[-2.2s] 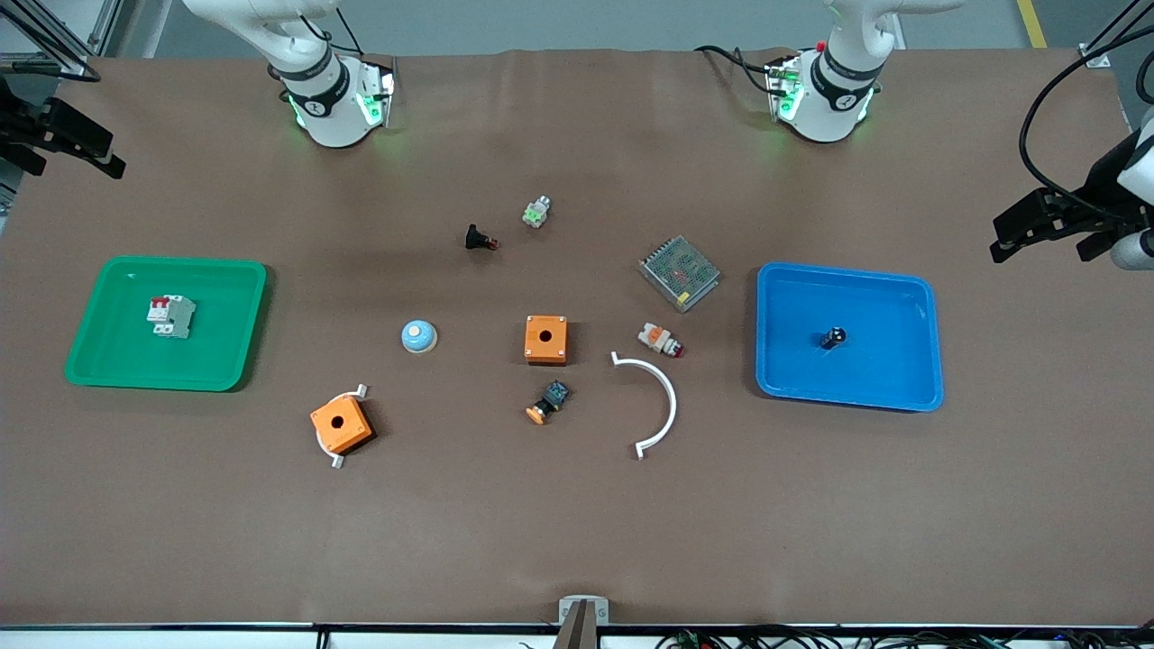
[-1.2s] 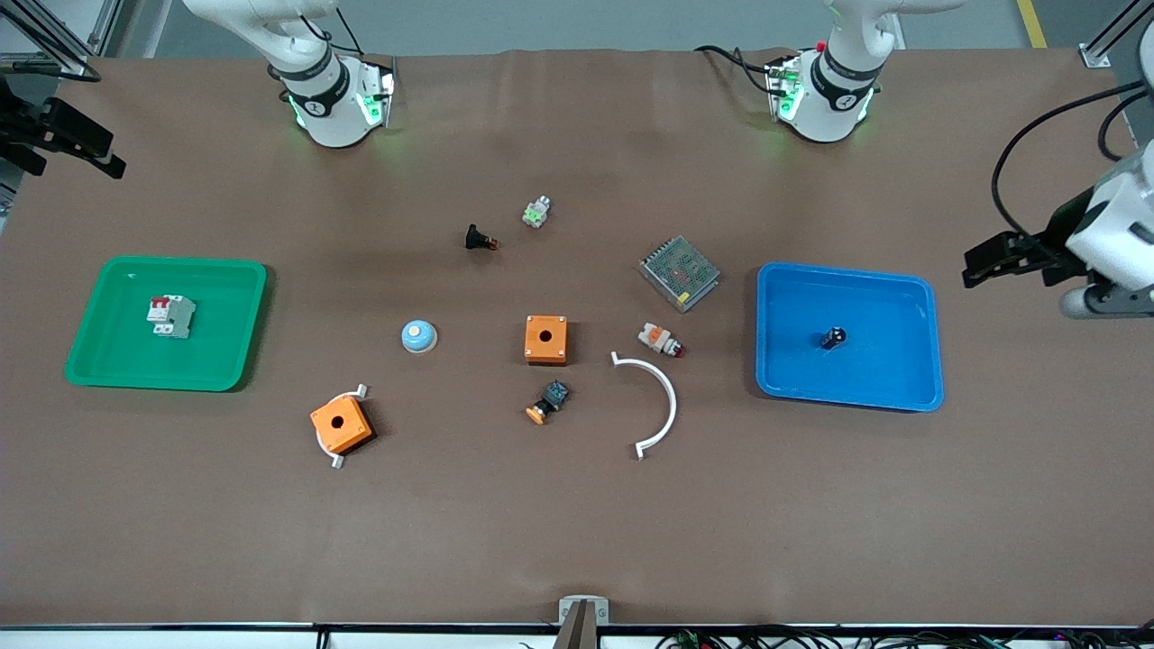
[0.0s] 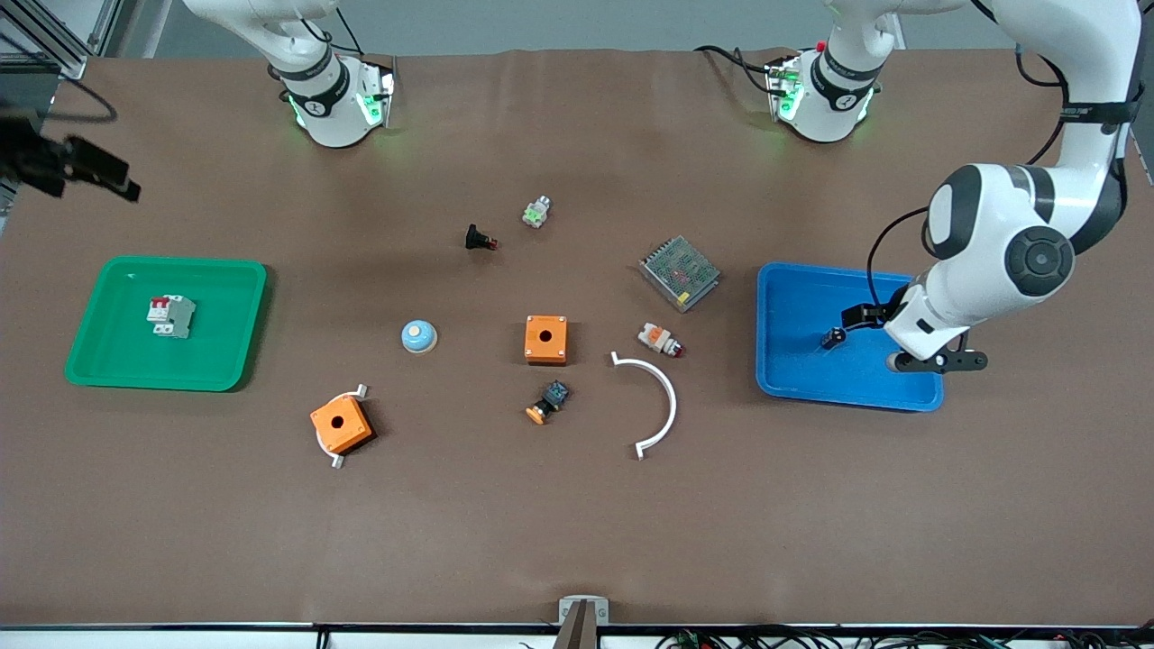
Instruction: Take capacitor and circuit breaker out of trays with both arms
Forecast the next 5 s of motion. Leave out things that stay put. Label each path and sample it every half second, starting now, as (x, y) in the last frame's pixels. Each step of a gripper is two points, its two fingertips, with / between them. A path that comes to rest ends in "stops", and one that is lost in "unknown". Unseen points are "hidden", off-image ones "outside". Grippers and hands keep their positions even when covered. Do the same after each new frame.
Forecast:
white and red circuit breaker: (171, 315) (171, 315) (171, 315) (171, 315) (172, 316) (173, 316) (175, 317) (274, 314) (376, 311) (449, 313) (471, 318)
robot's left gripper: (850, 327)/(902, 326) (829, 328)/(877, 327) (817, 335)/(863, 334) (815, 338)/(854, 337) (825, 340)/(841, 340) (817, 334)/(835, 335) (760, 296)/(780, 296) (638, 295)/(657, 292) (607, 309)/(623, 304) stops
robot's right gripper: (65, 192)/(135, 197) (43, 271)/(103, 272) (58, 291)/(111, 290) (94, 294)/(145, 294) (122, 307)/(170, 307) (145, 316)/(184, 316) (163, 320)/(182, 320) (193, 316)/(215, 316) (365, 310)/(387, 312) (436, 319)/(456, 319) (461, 321)/(481, 322)

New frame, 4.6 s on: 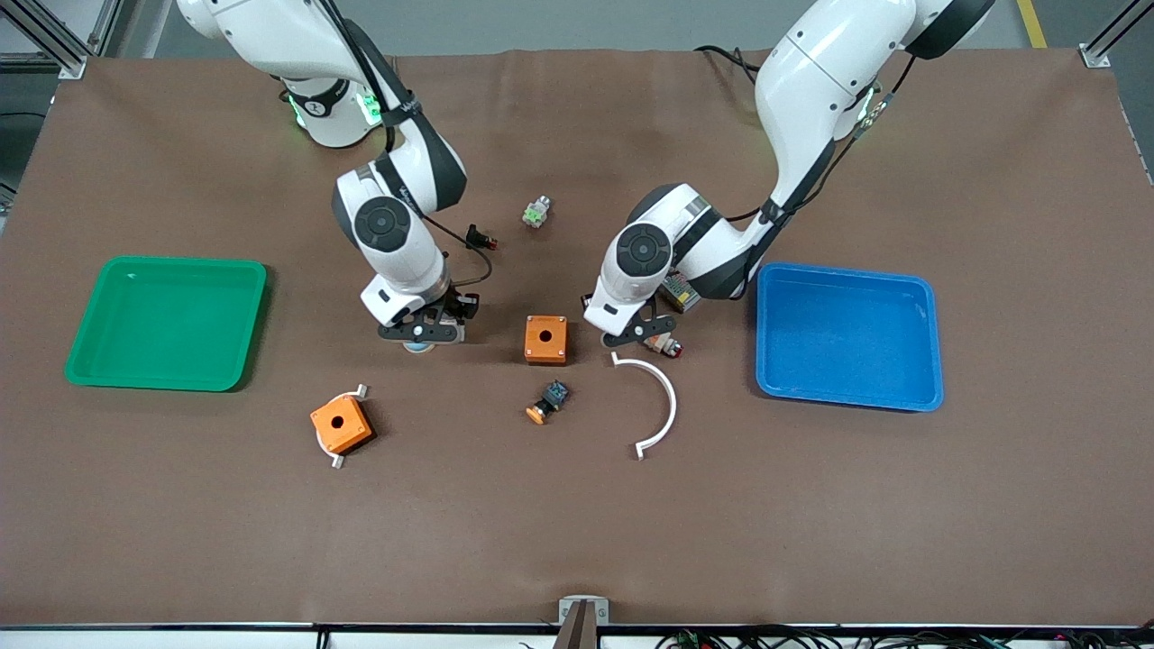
robot's left gripper: (605, 307)/(621, 303) (599, 312)/(633, 302) (692, 323)/(744, 309) (799, 316)/(858, 305) (914, 275)/(981, 268) (1000, 249)/(1073, 242) (1026, 248)/(1103, 241) (1027, 256)/(1103, 249) (1026, 258)/(1101, 251) (1029, 257)/(1106, 250) (1036, 256)/(1112, 248)
robot's right gripper: (441, 320)/(461, 320) (463, 320)/(483, 321) (443, 321)/(485, 325) (347, 325)/(403, 325) (167, 278)/(228, 276) (95, 257)/(160, 256) (87, 261)/(153, 260) (88, 237)/(158, 233) (72, 197)/(144, 193) (57, 180)/(130, 176) (54, 181)/(127, 178)

